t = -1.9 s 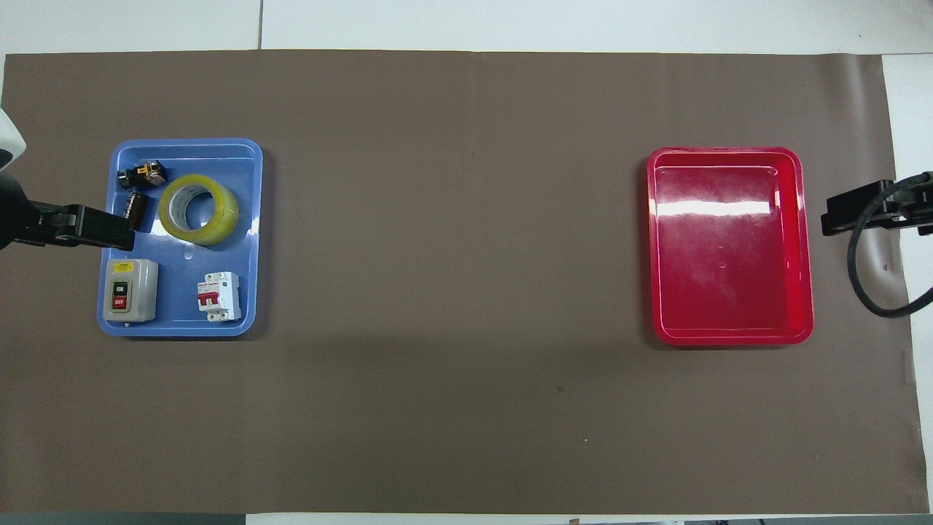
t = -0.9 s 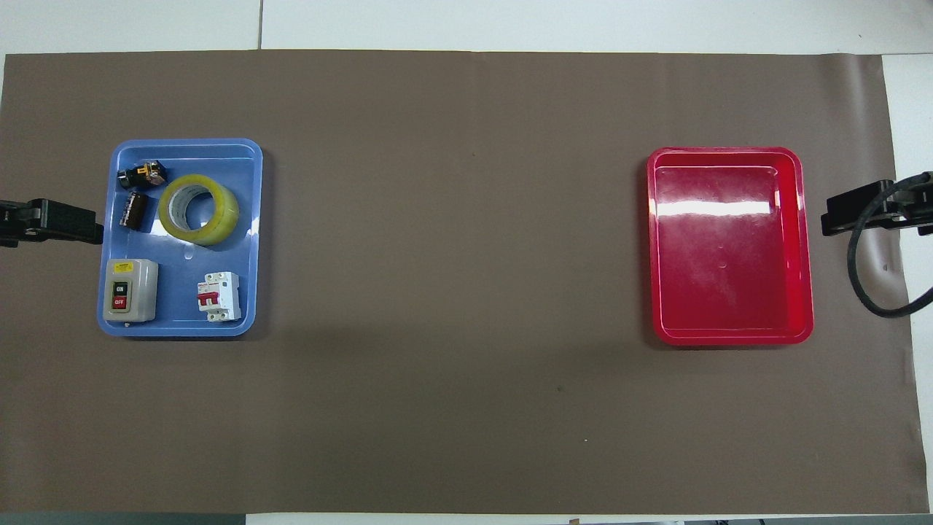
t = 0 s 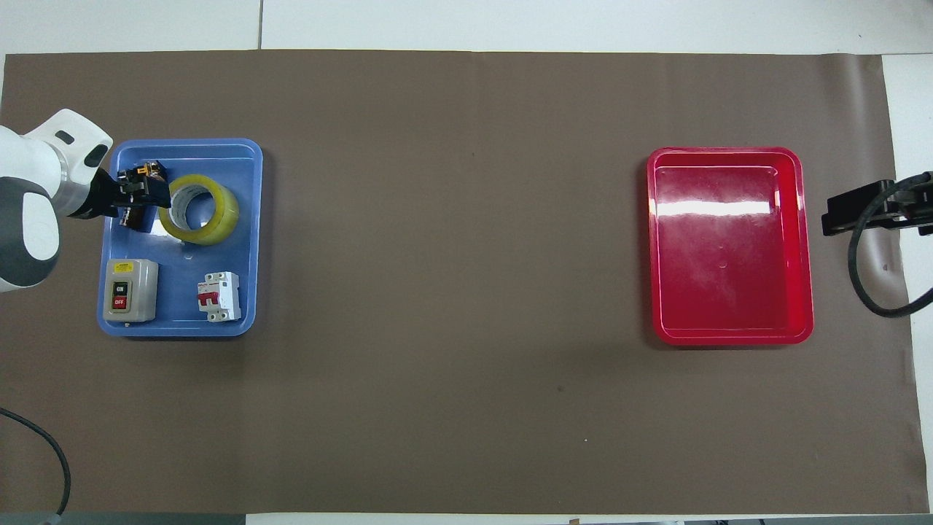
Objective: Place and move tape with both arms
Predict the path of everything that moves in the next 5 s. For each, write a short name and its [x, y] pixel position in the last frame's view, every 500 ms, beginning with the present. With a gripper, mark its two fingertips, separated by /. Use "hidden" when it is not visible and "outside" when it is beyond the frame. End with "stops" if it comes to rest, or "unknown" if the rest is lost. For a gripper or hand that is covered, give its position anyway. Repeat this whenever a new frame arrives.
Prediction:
yellow tape roll: [198, 210] [198, 210] [199, 212] [200, 214] [259, 183] [428, 219] [455, 230] [461, 235] stops
robot's left gripper: [161, 200]/[111, 209] [178, 211]/[137, 220] [182, 214]/[149, 222] [176, 219]/[165, 222] [220, 187]/[207, 192] [417, 228]/[405, 234] [442, 240]/[432, 246] [446, 233]/[419, 247] [324, 186]/[265, 209] [163, 236]/[83, 242] [127, 254]/[44, 260]
robot's right gripper: [922, 223]/[831, 224] [922, 223]/[831, 224] [922, 223]/[831, 224] [922, 223]/[831, 224] [922, 223]/[831, 224] [922, 223]/[831, 224] [922, 224]/[832, 224] [914, 225]/[825, 229] [753, 200]/[677, 214] [566, 209]/[506, 216] [516, 212]/[464, 219]

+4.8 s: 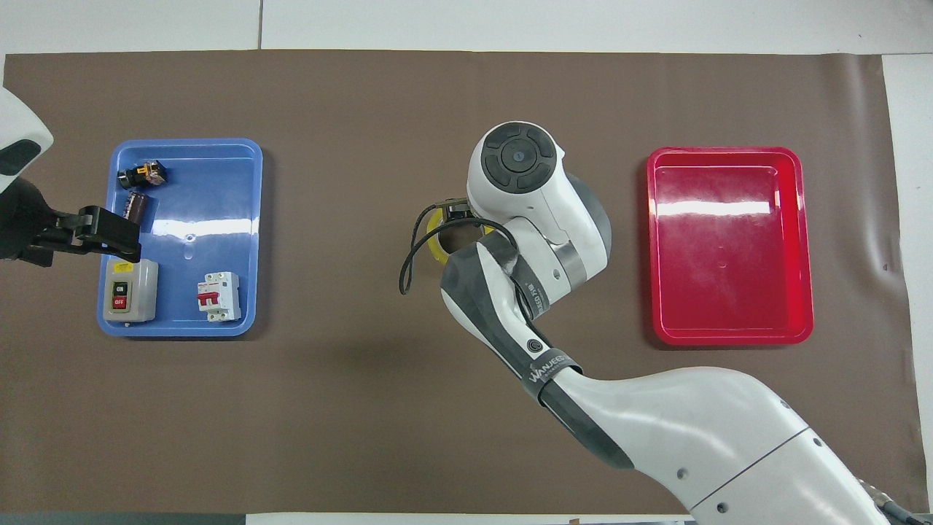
yellow tape roll: [461, 235] [461, 235] [462, 236] [482, 226] [578, 221] [688, 240] [726, 252] stops
robot's right gripper: [519, 210]/[466, 216] [515, 222]/[466, 235] [507, 228]/[471, 238] [504, 228]/[492, 231] [651, 198]/[638, 203] [760, 225]/[749, 230] [753, 240]/[742, 245] [750, 240]/[739, 245] [751, 238]/[738, 244] [805, 205]/[750, 223] [930, 213]/[844, 216]

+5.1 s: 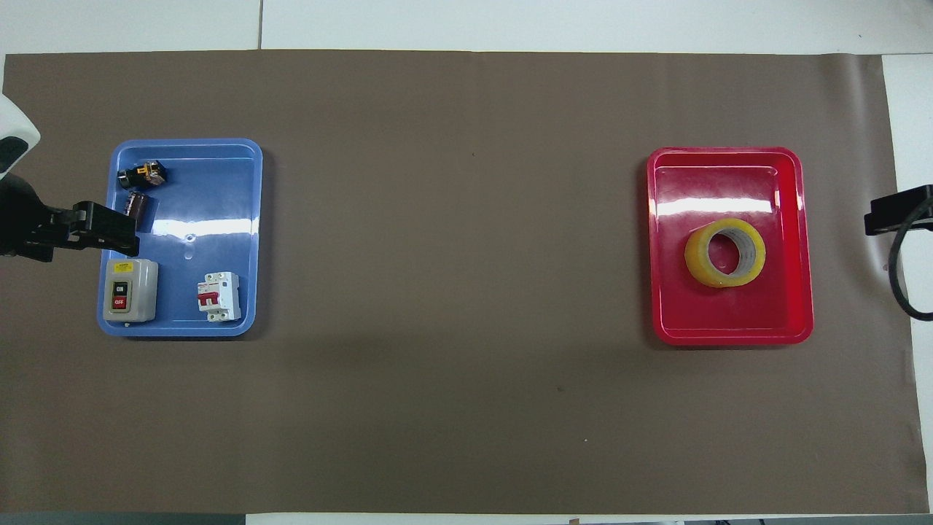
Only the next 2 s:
robot's right gripper: outside/[872, 223] outside/[892, 222] outside/[859, 225] stops

